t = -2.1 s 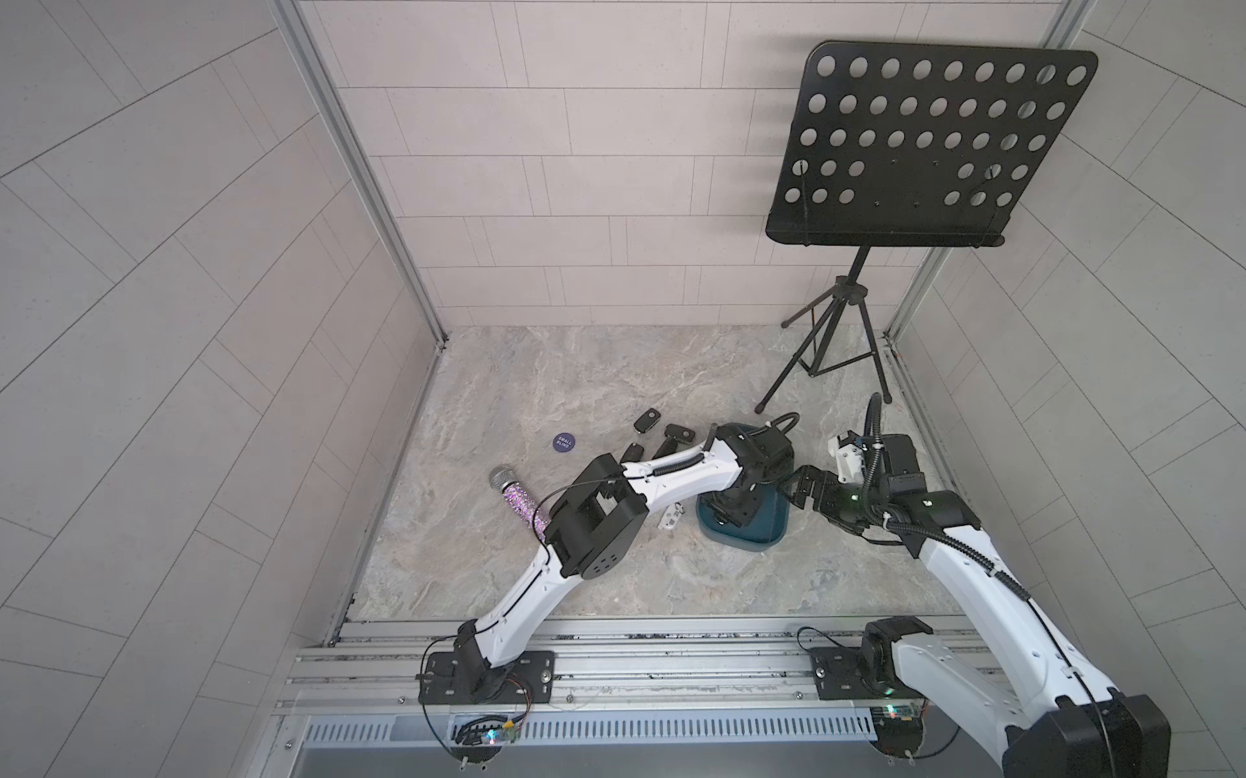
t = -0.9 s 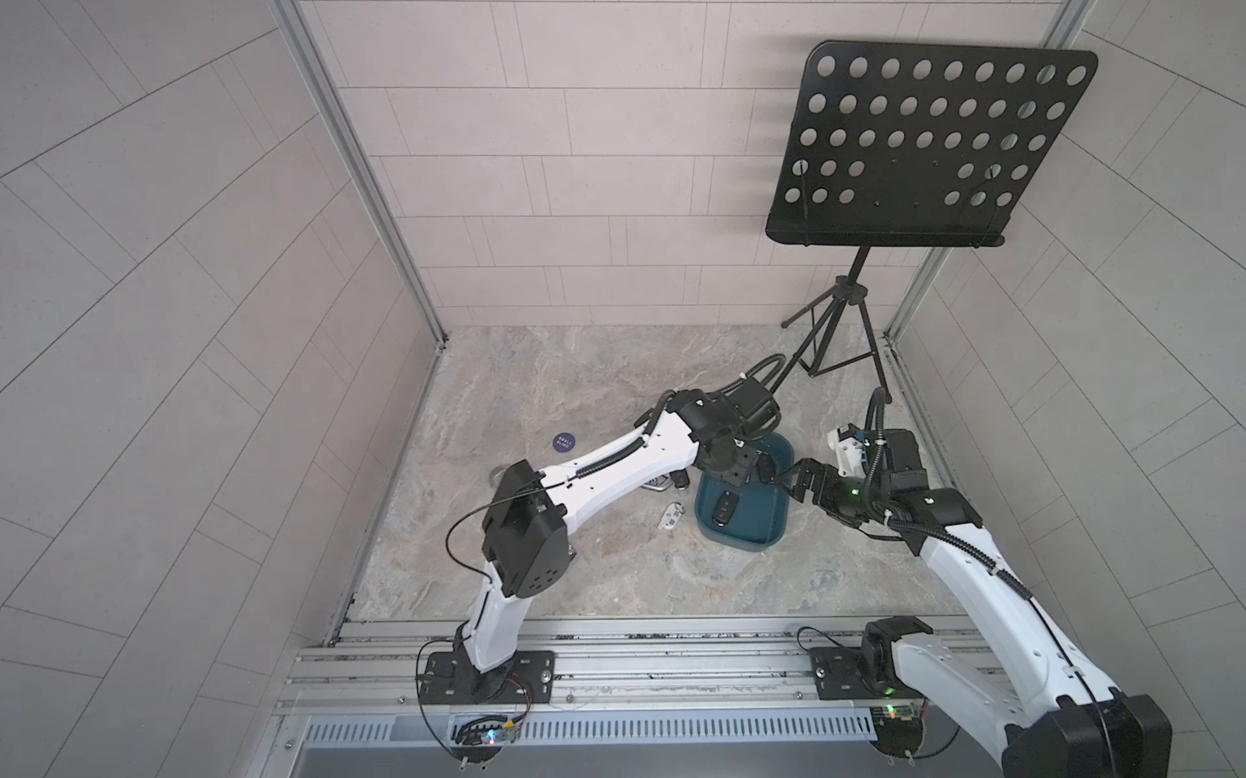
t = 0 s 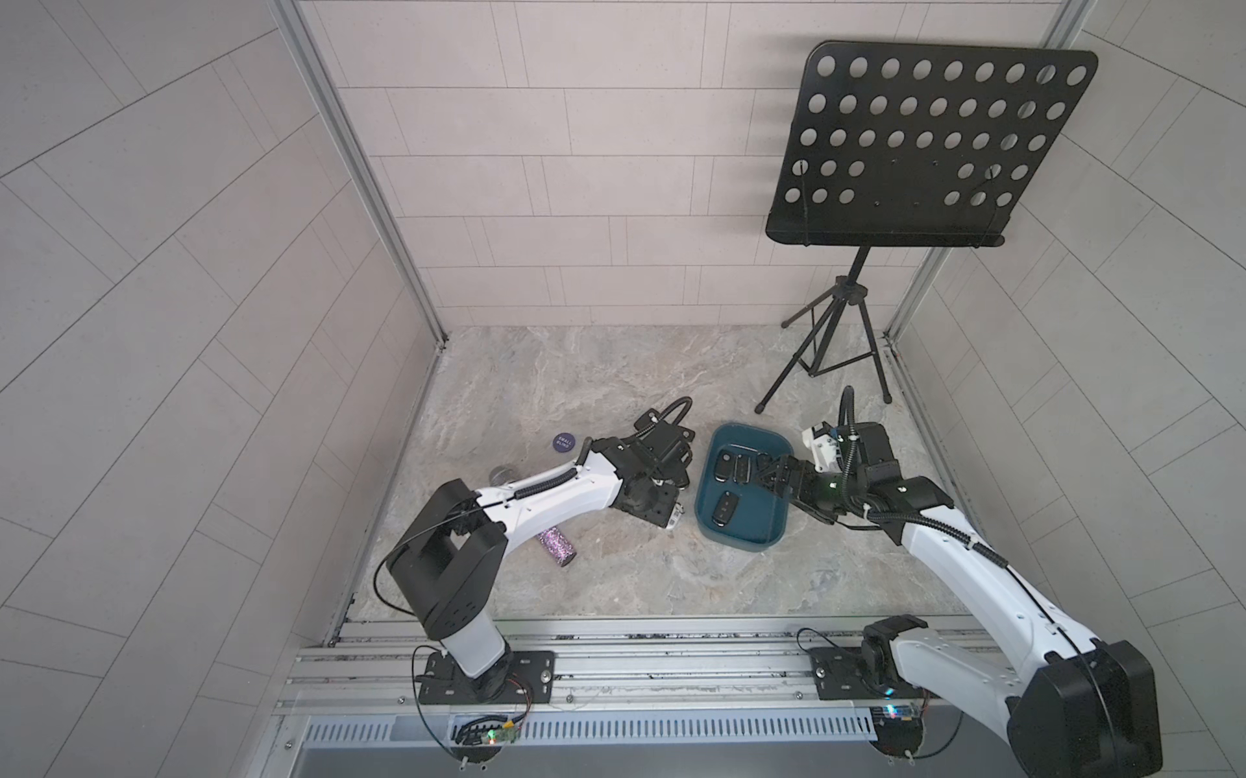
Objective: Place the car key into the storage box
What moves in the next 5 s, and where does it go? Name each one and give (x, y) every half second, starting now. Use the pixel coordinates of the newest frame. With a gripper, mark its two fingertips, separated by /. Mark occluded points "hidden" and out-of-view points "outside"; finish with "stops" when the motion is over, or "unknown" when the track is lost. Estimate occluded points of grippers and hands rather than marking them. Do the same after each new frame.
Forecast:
white car key: (672, 515) hidden hidden hidden hidden (674, 500) (700, 499) (744, 498) (747, 510) stops
left gripper: (629, 512)/(666, 525) (639, 517)/(672, 533) (652, 516)/(687, 533) (656, 514)/(688, 529) (660, 515)/(686, 527) (663, 505)/(688, 515) (689, 496)/(713, 505) (730, 492)/(753, 502) (736, 504)/(759, 514) (734, 506)/(759, 515) (717, 491)/(753, 503)
right gripper: (767, 475)/(777, 490) (771, 475)/(781, 490) (771, 475)/(781, 490) (771, 475)/(781, 490) (771, 475)/(781, 490) (773, 475)/(783, 491) (779, 476)/(789, 494) stops

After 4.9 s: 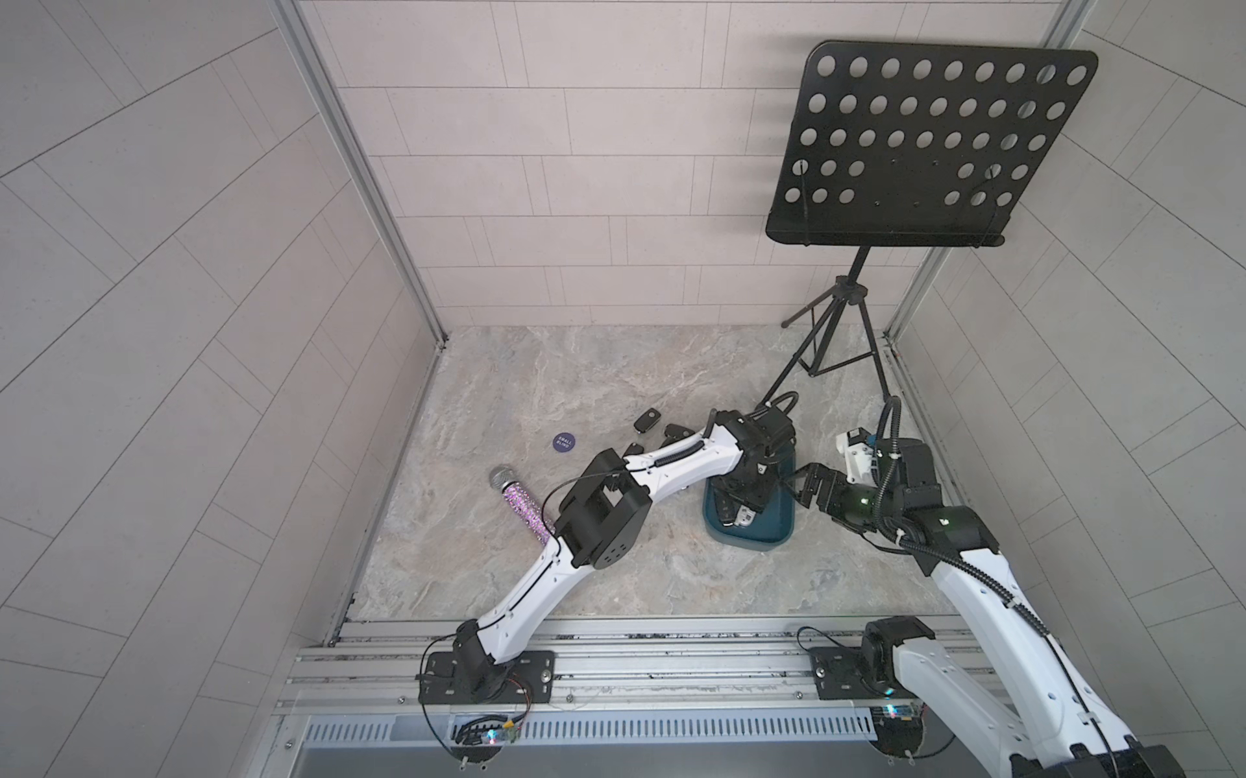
black car key: hidden (677, 473) (677, 473) (677, 473) (677, 473) (677, 473) (678, 473) (679, 473) (678, 468) (695, 445) (736, 465)
left gripper: (726, 504)/(761, 517) (681, 440)/(718, 443) (623, 445)/(644, 436) (574, 455)/(594, 445) (572, 463)/(592, 453) (572, 463)/(592, 453) (572, 463)/(592, 453) (572, 463)/(592, 453) (572, 464)/(593, 455) (579, 462)/(602, 452) (595, 457)/(617, 448)
right gripper: (790, 482)/(798, 500) (781, 467)/(788, 486) (701, 445)/(716, 465) (660, 451)/(677, 471) (658, 455)/(681, 475) (658, 463)/(687, 475) (661, 468)/(687, 474) (665, 472)/(687, 470) (666, 468)/(687, 463) (685, 447)/(706, 441) (725, 466)/(746, 460)

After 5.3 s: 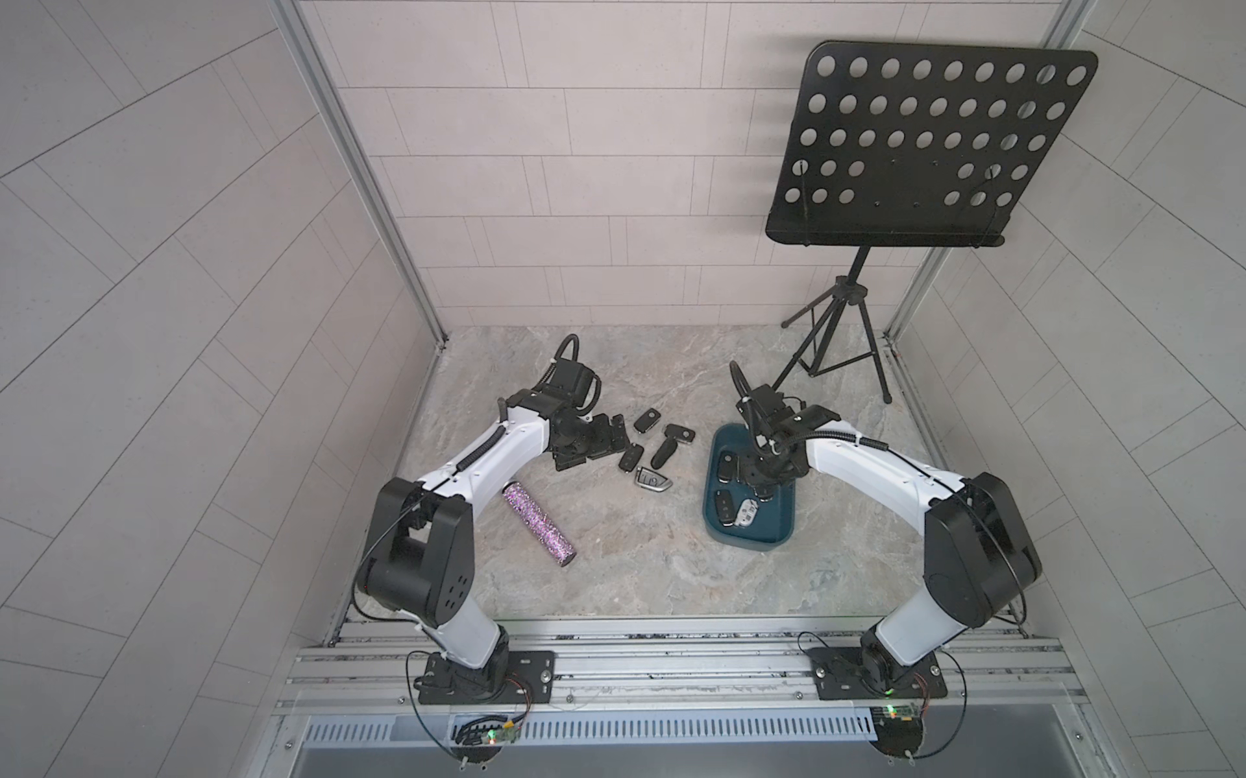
left gripper: (605, 453)/(627, 445) (604, 453)/(626, 445) (604, 453)/(625, 445) (615, 454)/(641, 451) (646, 458)/(678, 466) (655, 456)/(689, 466) (653, 454)/(687, 466) (653, 452)/(682, 466) (655, 451)/(678, 464) (657, 449)/(679, 460) (669, 437)/(691, 446)
right gripper: (751, 484)/(773, 478) (755, 503)/(777, 497) (752, 503)/(780, 498) (755, 477)/(778, 487) (777, 472)/(787, 491) (792, 473)/(797, 496) stops

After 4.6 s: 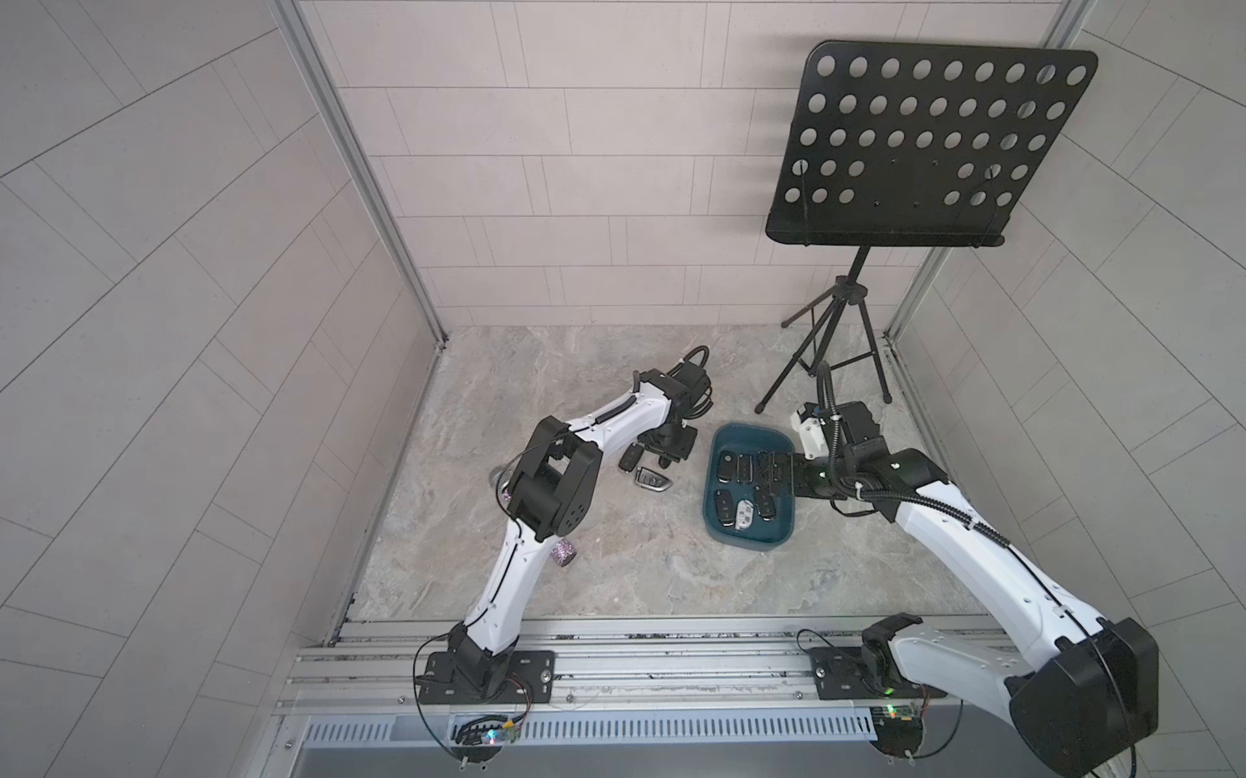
long black car key: (668, 451) (685, 436) (728, 445) (734, 461) (736, 468) stops
left gripper: (658, 447)/(679, 459) (674, 434)/(695, 442) (716, 443)/(738, 451) (722, 461)/(745, 466) (724, 468)/(748, 472) (719, 470)/(753, 476) (713, 447)/(750, 453) (661, 433)/(691, 431) (595, 440)/(618, 431) (565, 452)/(586, 441) (563, 455)/(583, 443)
right gripper: (794, 473)/(798, 496) (794, 473)/(798, 496) (796, 477)/(800, 500) (789, 477)/(796, 500) (786, 477)/(794, 500) (786, 475)/(794, 500) (783, 470)/(791, 495) (771, 466)/(780, 489) (699, 467)/(713, 491) (637, 473)/(658, 499) (625, 480)/(648, 502)

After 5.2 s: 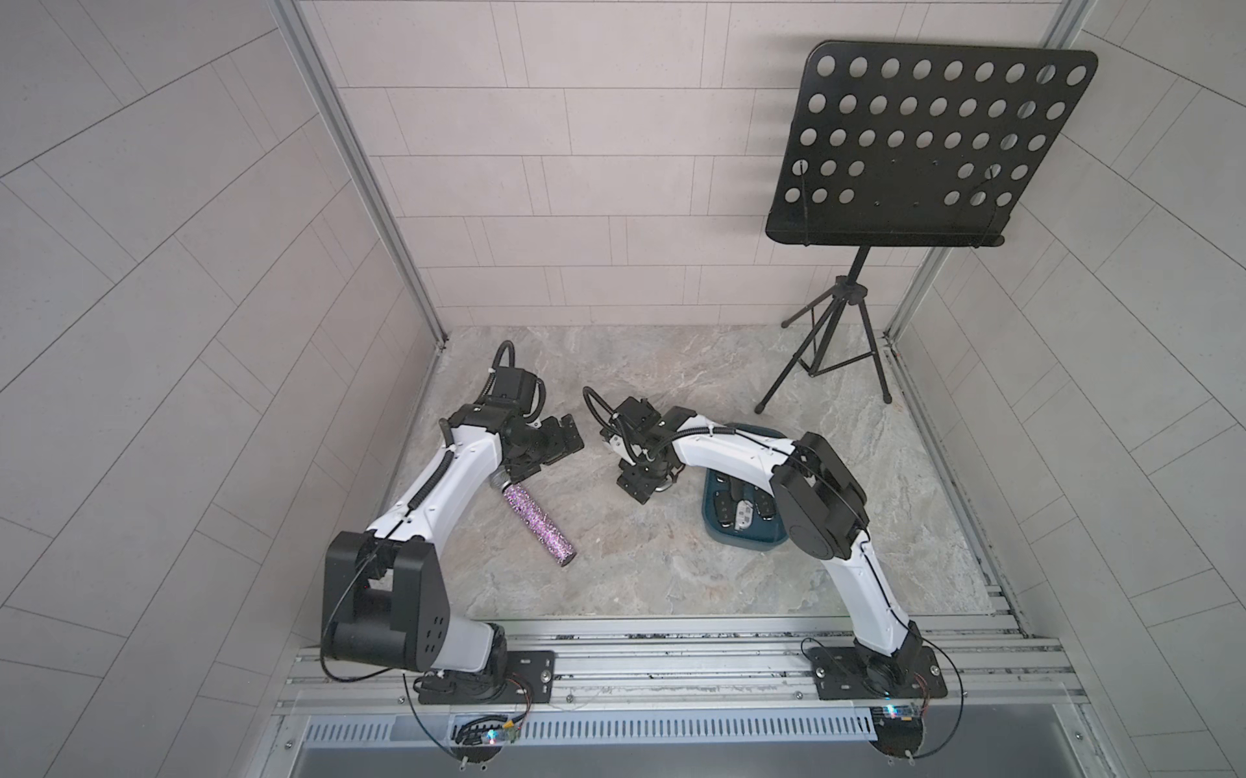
silver and black car key: (652, 478) (654, 479) (656, 480) (699, 458) (744, 448) (758, 468) stops
left gripper: (563, 455)/(582, 443) (563, 455)/(582, 443) (563, 455)/(582, 443) (571, 446)/(592, 435) (586, 435)/(607, 425) (597, 437)/(617, 427) (590, 447)/(612, 438) (590, 451)/(612, 442) (604, 449)/(632, 448) (617, 458)/(652, 466) (616, 457)/(650, 466)
right gripper: (625, 482)/(648, 502) (639, 485)/(654, 493) (644, 488)/(658, 478) (688, 463)/(703, 454) (735, 451)/(750, 442) (754, 473)/(764, 460) (751, 475)/(765, 461) (744, 468)/(764, 457) (736, 437)/(749, 457) (746, 448)/(762, 467) (749, 451)/(765, 470)

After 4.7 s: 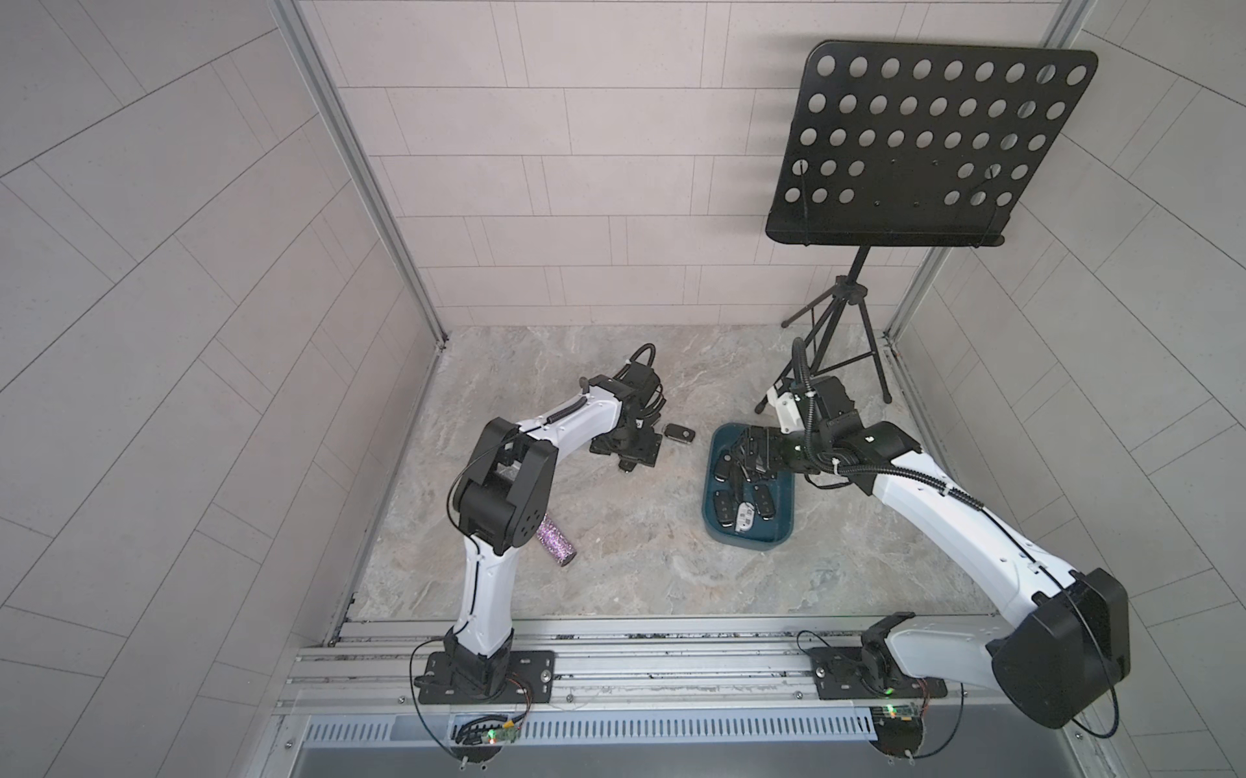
black car key: (631, 457) (631, 457) (631, 459) (633, 455) (662, 451) (701, 471) (733, 490) (735, 502) stops
left gripper: (617, 457)/(652, 465) (615, 457)/(648, 467) (619, 457)/(642, 465) (621, 451)/(644, 459) (650, 447)/(674, 453) (690, 466)/(713, 475) (723, 484)/(744, 496) (725, 496)/(747, 508) (724, 497)/(749, 511) (708, 470)/(741, 485) (668, 422)/(702, 430)
right gripper: (748, 449)/(763, 469) (750, 451)/(765, 471) (750, 451)/(765, 471) (751, 449)/(765, 469) (773, 455)/(783, 478) (784, 461)/(791, 482) (792, 465)/(798, 484) (792, 465)/(798, 484) (792, 465)/(797, 484) (787, 459)/(795, 480) (777, 436)/(787, 457)

